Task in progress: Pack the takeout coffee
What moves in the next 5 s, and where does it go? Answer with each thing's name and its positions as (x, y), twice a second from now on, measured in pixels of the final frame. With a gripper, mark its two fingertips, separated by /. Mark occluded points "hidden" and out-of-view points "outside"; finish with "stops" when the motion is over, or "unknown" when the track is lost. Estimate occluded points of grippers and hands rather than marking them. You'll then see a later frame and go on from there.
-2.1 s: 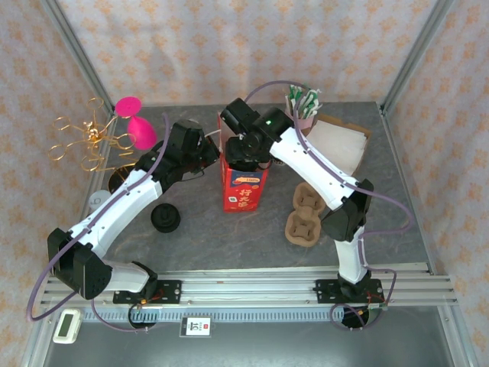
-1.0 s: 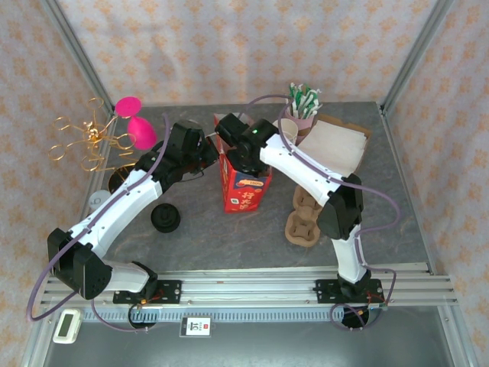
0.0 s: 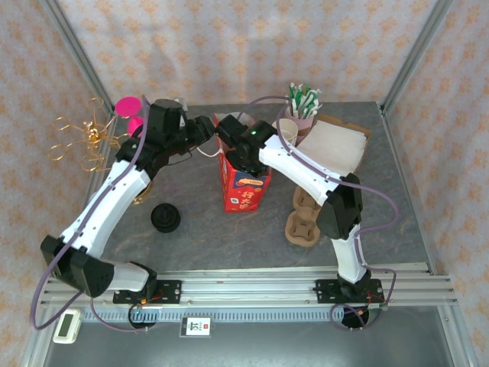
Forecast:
robot's left gripper: (201, 133)/(211, 126) (211, 132)/(215, 129) stops
robot's right gripper: (234, 170)/(254, 168) (232, 171)/(255, 168) (230, 171)/(258, 167) (229, 168)/(258, 165) (229, 168)/(258, 165) (229, 168)/(258, 165) (228, 167)/(258, 164) (228, 165)/(258, 163) stops

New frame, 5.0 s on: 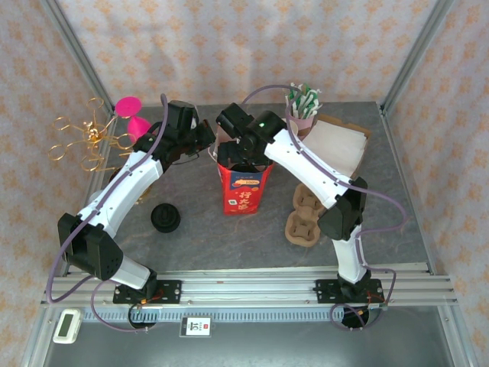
robot's right gripper: (227, 162)/(258, 160) (228, 161)/(258, 159) (228, 161)/(257, 159) (232, 166)/(257, 164) (232, 165)/(254, 163) (230, 160)/(255, 158) (240, 169)/(254, 167) (238, 165)/(249, 165) (239, 163)/(250, 162) stops

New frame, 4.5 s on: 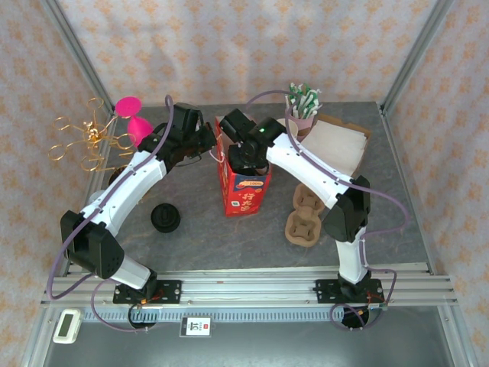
robot's left gripper: (212, 138)/(212, 138) (211, 138)/(211, 138) (210, 139)/(210, 139) (209, 140)/(209, 140) (205, 142)/(213, 138) (193, 136)/(205, 129) (183, 136)/(198, 129) stops
robot's right gripper: (237, 163)/(252, 162) (235, 163)/(253, 162) (234, 157)/(251, 156) (234, 151)/(249, 151) (239, 141)/(255, 142) (262, 123)/(278, 126) (309, 110)/(322, 116) (304, 110)/(311, 112) (303, 109)/(308, 111) (307, 109)/(307, 109) (315, 102)/(315, 102)

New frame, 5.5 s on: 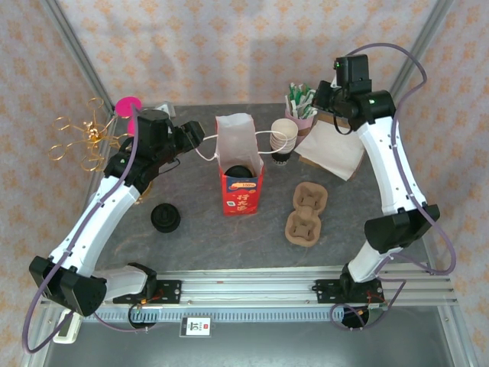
white wrapped straw: (310, 102) (309, 113) (307, 121) (308, 124) (309, 125) (289, 122) (265, 119) (247, 119) (253, 128) hidden hidden
robot's left gripper: (184, 135)/(198, 128) (185, 134)/(199, 128) (185, 134)/(198, 128) (185, 134)/(198, 128) (184, 134)/(198, 128) (184, 134)/(198, 127) (175, 129)/(189, 124) (171, 135)/(185, 129) (171, 135)/(186, 129) (182, 137)/(196, 132) (206, 134)/(222, 131)
robot's right gripper: (321, 96)/(321, 96) (306, 101)/(312, 103) (307, 103)/(320, 107) (314, 133)/(327, 138) (317, 125)/(319, 126) (322, 111)/(322, 111) (320, 90)/(320, 90) (262, 104)/(262, 104) (258, 108)/(258, 108) (261, 103)/(278, 107) (354, 157)/(363, 171)

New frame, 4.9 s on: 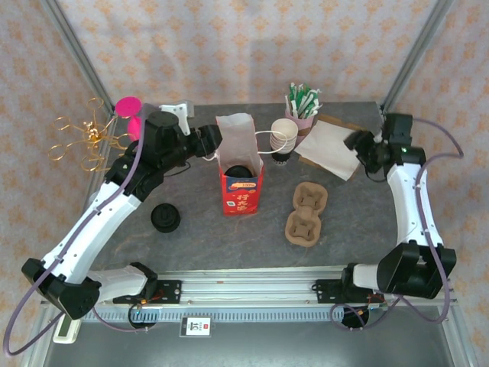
white napkin: (332, 149) (332, 149) (332, 149) (331, 148) (330, 147) (329, 141) (327, 130) (325, 118) (322, 112) (297, 100) (267, 96)
robot's left gripper: (202, 132)/(218, 130) (211, 136)/(227, 134) (214, 138)/(230, 137) (215, 137)/(231, 136) (214, 135)/(230, 134) (212, 128)/(230, 127) (242, 118)/(261, 126) (286, 104)/(306, 118) (305, 113)/(307, 115) (287, 94)/(287, 94) (255, 79)/(256, 79)
robot's right gripper: (348, 143)/(360, 156) (348, 163)/(353, 171) (342, 167)/(347, 174) (343, 168)/(349, 175) (345, 167)/(345, 168) (349, 148)/(349, 148) (355, 110)/(355, 110) (339, 88)/(339, 88) (336, 88)/(336, 88) (329, 100)/(334, 103) (303, 103)/(318, 96)

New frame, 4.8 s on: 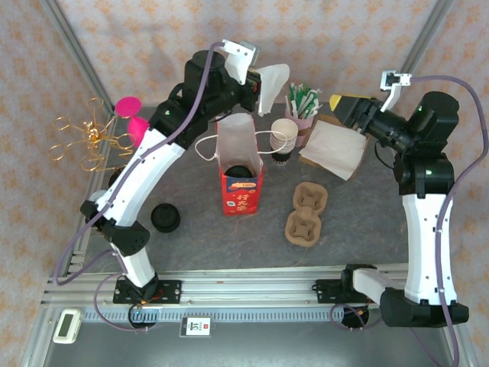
white napkin: (269, 86) (264, 110) (257, 121) (251, 113) (245, 113) (238, 125) (238, 143) (239, 146) (241, 154) stops
robot's left gripper: (262, 74)/(262, 75) (250, 94)/(250, 95) (250, 105)/(250, 105) (224, 90)/(240, 100) (144, 105)/(169, 103) (171, 133)/(191, 129) (176, 132)/(197, 128) (181, 129)/(201, 125) (181, 128)/(201, 124) (182, 128)/(202, 124) (199, 127)/(217, 124)
robot's right gripper: (331, 98)/(342, 98) (272, 122)/(288, 97) (251, 124)/(259, 98) (253, 111)/(253, 111) (248, 101)/(248, 101) (246, 128)/(246, 128) (233, 130)/(250, 131) (230, 112)/(249, 113) (238, 130)/(238, 130) (224, 135)/(235, 134) (291, 110)/(308, 116)

